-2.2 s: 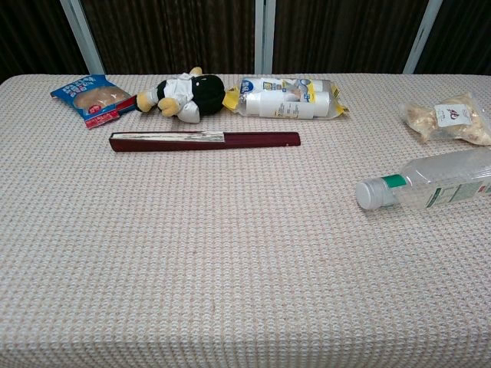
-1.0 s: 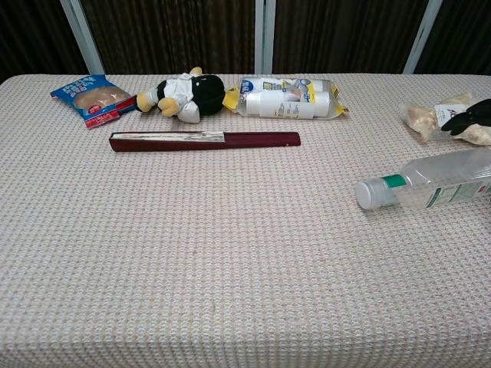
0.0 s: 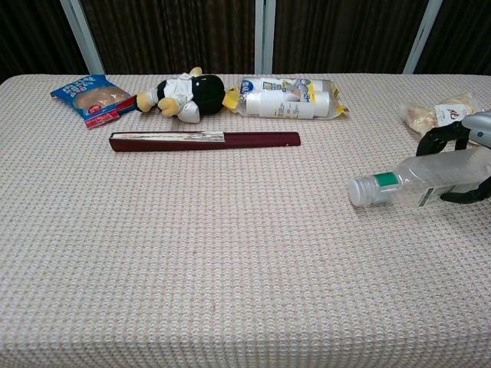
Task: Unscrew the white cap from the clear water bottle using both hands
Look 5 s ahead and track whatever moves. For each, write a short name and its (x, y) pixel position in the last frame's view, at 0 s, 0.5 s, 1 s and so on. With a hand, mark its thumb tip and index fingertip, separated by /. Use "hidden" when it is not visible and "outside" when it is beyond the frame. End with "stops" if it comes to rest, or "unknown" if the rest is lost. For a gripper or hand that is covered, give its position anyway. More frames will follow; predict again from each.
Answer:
clear water bottle: (432, 179) (349, 144) (259, 113) (242, 108) (234, 109) (231, 114) (231, 116) (229, 121) (228, 125) stops
white bottle cap: (357, 192) (270, 130) (173, 75) (156, 65) (146, 64) (145, 73) (144, 75) (140, 81) stops
left hand: outside outside (58, 100)/(42, 0) (113, 94)/(114, 0) (139, 92)/(145, 0) (145, 90)/(151, 0) (141, 94)/(149, 0) (140, 92)/(148, 0) stops
right hand: (441, 197)/(419, 159) (361, 165)/(344, 117) (273, 133)/(262, 83) (257, 129)/(250, 79) (249, 130)/(242, 80) (247, 135)/(237, 85) (247, 136)/(237, 87) (245, 141)/(234, 92) (244, 145)/(233, 95) stops

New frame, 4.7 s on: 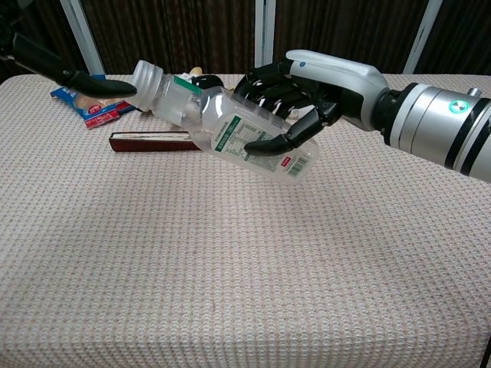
white bottle cap: (141, 84) (141, 82) (140, 80) (140, 78) (139, 81) (141, 82) (139, 79) (139, 77) (139, 75) (140, 74) (135, 65)
left hand: (136, 90)/(146, 0) (137, 96)/(147, 0) (135, 100)/(149, 0) (135, 101)/(149, 0) (137, 98)/(150, 0) (130, 110)/(157, 0) (132, 107)/(166, 30) (129, 96)/(163, 43) (131, 96)/(159, 57) (133, 94)/(158, 60) (128, 85)/(151, 52)

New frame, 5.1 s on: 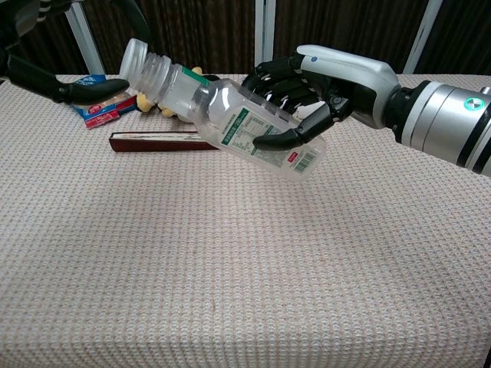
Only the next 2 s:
clear water bottle: (236, 120) (282, 120) (347, 107) (343, 136) (320, 165)
white bottle cap: (134, 63) (104, 76) (75, 169) (85, 192) (85, 192)
left hand: (127, 84)/(150, 51) (98, 94)/(117, 57) (70, 182)/(91, 159) (64, 202)/(108, 135) outside
right hand: (254, 142)/(241, 90) (300, 141)/(285, 90) (362, 126)/(343, 74) (363, 150)/(336, 99) (366, 164)/(332, 100)

